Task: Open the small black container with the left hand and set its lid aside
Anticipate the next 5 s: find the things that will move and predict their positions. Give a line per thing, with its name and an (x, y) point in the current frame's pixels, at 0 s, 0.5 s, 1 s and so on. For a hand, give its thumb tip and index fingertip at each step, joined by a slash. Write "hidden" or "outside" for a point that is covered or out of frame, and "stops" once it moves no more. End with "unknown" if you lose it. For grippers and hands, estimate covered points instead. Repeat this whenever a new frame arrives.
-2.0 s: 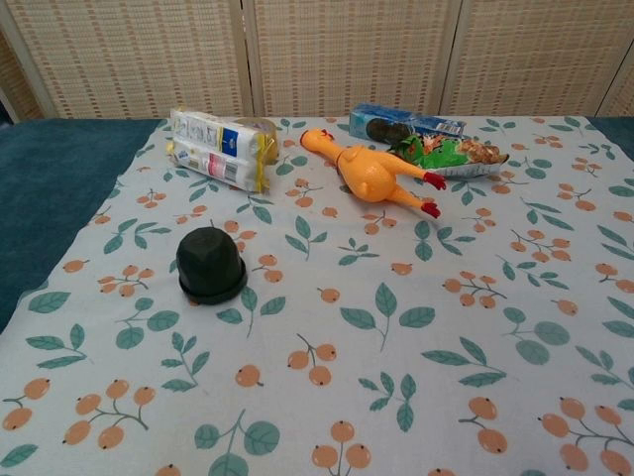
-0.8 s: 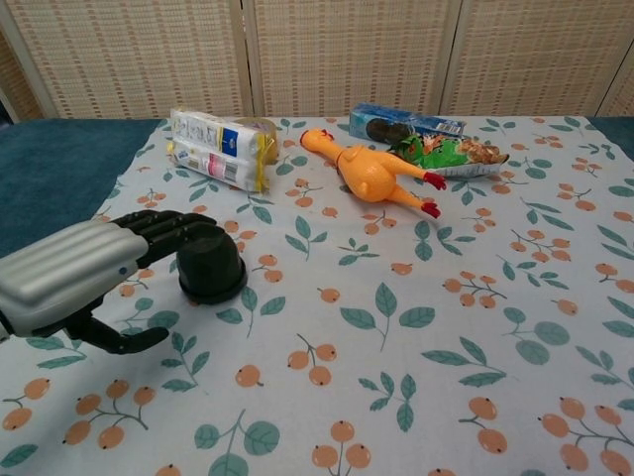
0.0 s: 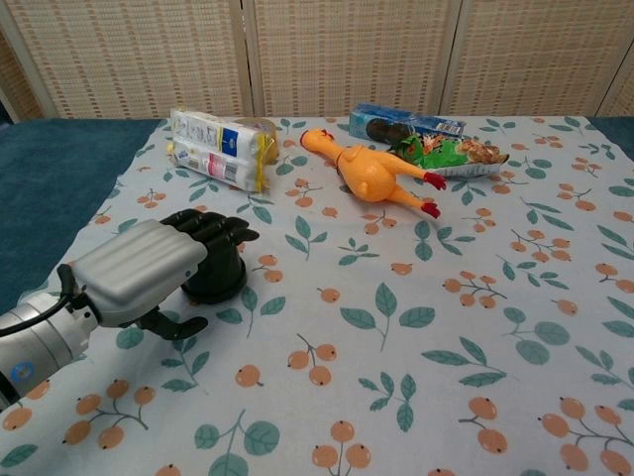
black cup-shaped lid: (210, 261) (210, 261) (209, 258) (209, 256) (207, 251) (204, 246) (200, 238) (195, 226) (168, 162) (71, 95) (97, 102)
black round container base: (213, 278) (213, 278) (213, 275) (213, 271) (213, 266) (210, 260) (207, 251) (204, 239) (192, 168) (75, 72) (107, 88)
left robot hand: (206, 321)/(259, 236) (203, 323)/(254, 240) (205, 306)/(251, 226) (207, 299)/(250, 220) (207, 294)/(246, 216) (203, 288)/(240, 208) (197, 277)/(230, 197) (194, 266)/(223, 187) (183, 185)/(177, 121) (52, 61)/(115, 118) (90, 83)/(130, 131)

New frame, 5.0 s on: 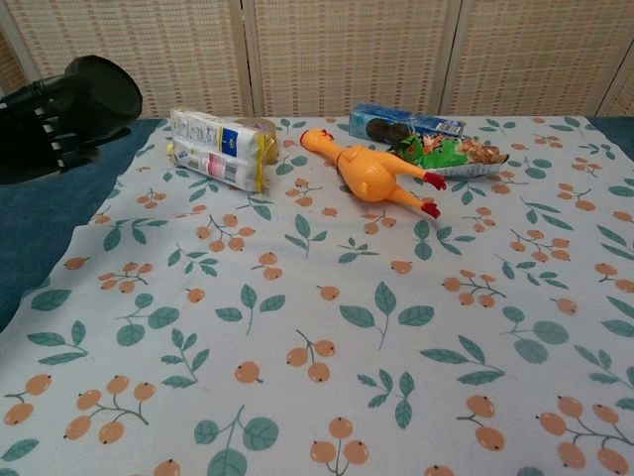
black cup-shaped lid: (97, 102) (90, 160) (145, 214) (157, 243) (158, 252) (156, 254) (156, 254) (156, 254) (154, 251) (155, 247) (159, 238)
black round container base: (107, 88) (96, 171) (150, 229) (161, 257) (161, 267) (161, 269) (160, 270) (160, 270) (160, 267) (161, 264) (167, 256)
left robot hand: (90, 83)/(130, 131) (81, 189)/(126, 139) (134, 254)/(183, 180) (141, 280)/(198, 214) (144, 294)/(199, 219) (141, 303)/(198, 223) (140, 286)/(199, 197) (136, 277)/(183, 223) (135, 275)/(178, 227) (139, 271)/(179, 222) (146, 261)/(182, 211)

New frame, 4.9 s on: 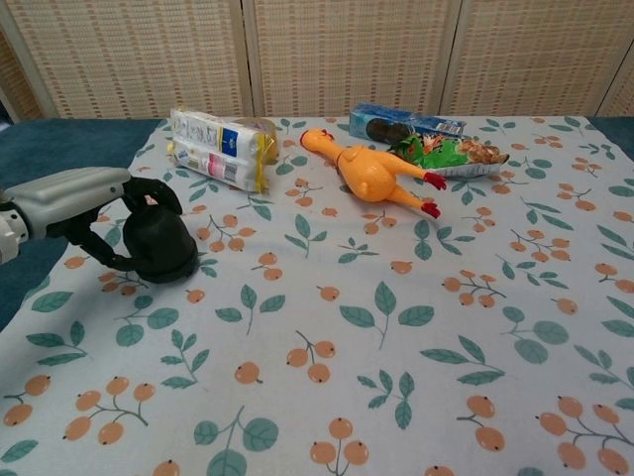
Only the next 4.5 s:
black cup-shaped lid: (158, 240) (162, 232) (172, 249) (179, 241) (175, 218) (189, 270) (186, 259) (184, 225) (142, 233) (145, 237)
black round container base: (165, 258) (172, 250) (181, 266) (189, 258) (186, 235) (193, 284) (192, 276) stops
left robot hand: (145, 263)/(181, 213) (150, 255)/(183, 202) (159, 275)/(195, 220) (168, 264)/(195, 209) (165, 243)/(188, 184) (176, 300)/(214, 243) (165, 291)/(211, 228) (168, 259)/(208, 193) (126, 261)/(163, 204) (115, 253)/(152, 181)

